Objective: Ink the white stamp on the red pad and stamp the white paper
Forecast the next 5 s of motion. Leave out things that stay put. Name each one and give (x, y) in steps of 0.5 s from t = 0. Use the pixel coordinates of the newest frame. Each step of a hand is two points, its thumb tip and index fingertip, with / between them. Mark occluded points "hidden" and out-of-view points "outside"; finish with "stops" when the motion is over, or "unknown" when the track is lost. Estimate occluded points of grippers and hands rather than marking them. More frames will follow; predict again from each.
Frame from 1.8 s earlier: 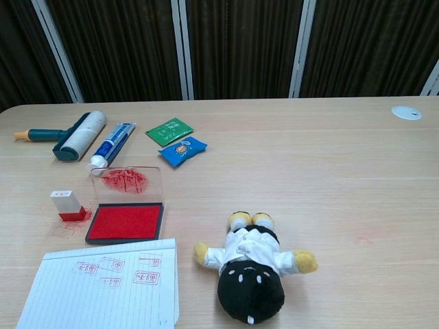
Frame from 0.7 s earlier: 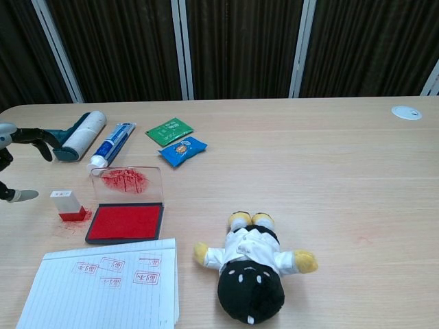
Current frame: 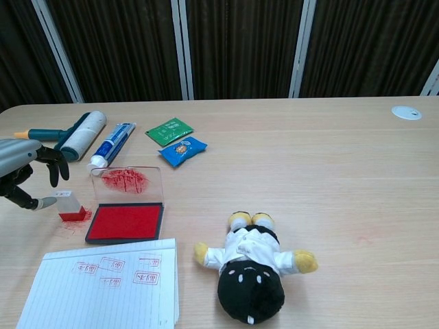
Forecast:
white stamp with red base: (68, 206) (68, 206) (68, 206) (68, 206) (72, 192) (96, 197) (107, 209) (108, 215) stops
left robot hand: (56, 199)/(67, 180) (60, 200)/(65, 186) (64, 202)/(67, 190) (67, 202)/(69, 191) (72, 188)/(72, 176) (96, 193)/(97, 181) (106, 205)/(108, 194) (110, 213)/(110, 202) stops

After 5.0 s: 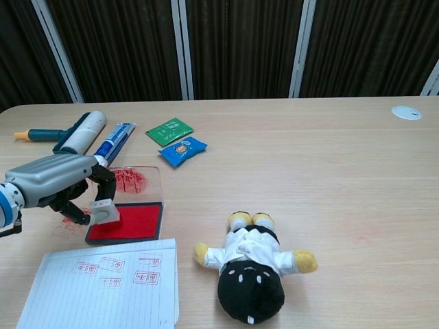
white stamp with red base: (106, 214) (80, 230) (56, 248) (45, 268) (49, 275) (53, 280) (55, 280) (55, 281) (55, 281) (48, 271) (62, 260)
left robot hand: (108, 215)/(108, 202) (80, 231)/(80, 216) (55, 248)/(54, 233) (44, 268)/(43, 253) (47, 275)/(46, 260) (52, 281)/(52, 266) (56, 282)/(56, 266) (58, 283)/(57, 267) (58, 284)/(57, 267) (50, 273)/(49, 257) (64, 264)/(64, 247)

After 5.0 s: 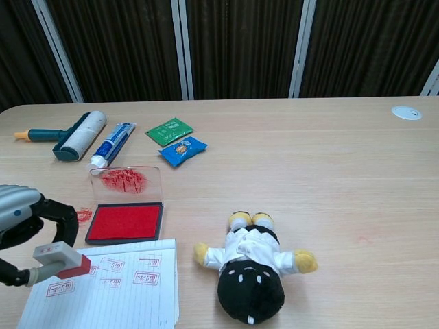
white stamp with red base: (62, 260) (89, 271) (112, 282) (117, 291) (118, 294) (119, 294) (119, 294) (115, 286) (97, 248) (70, 211) (58, 213)
left robot hand: (64, 264)/(64, 247) (91, 276)/(91, 259) (114, 288)/(114, 271) (119, 297)/(121, 280) (122, 299)/(123, 283) (123, 300)/(123, 283) (122, 301)/(123, 284) (119, 292)/(119, 275) (101, 253)/(100, 237) (74, 213)/(73, 200) (62, 215)/(60, 202)

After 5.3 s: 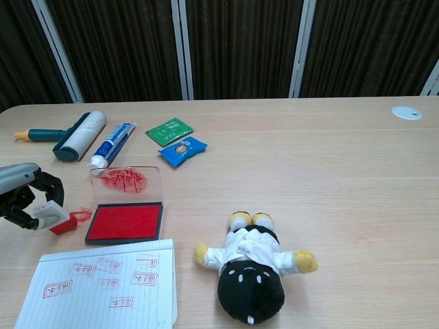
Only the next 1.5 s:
left robot hand: (58, 219)/(56, 206) (57, 228)/(61, 206) (47, 219)/(64, 177) (36, 194)/(59, 139)

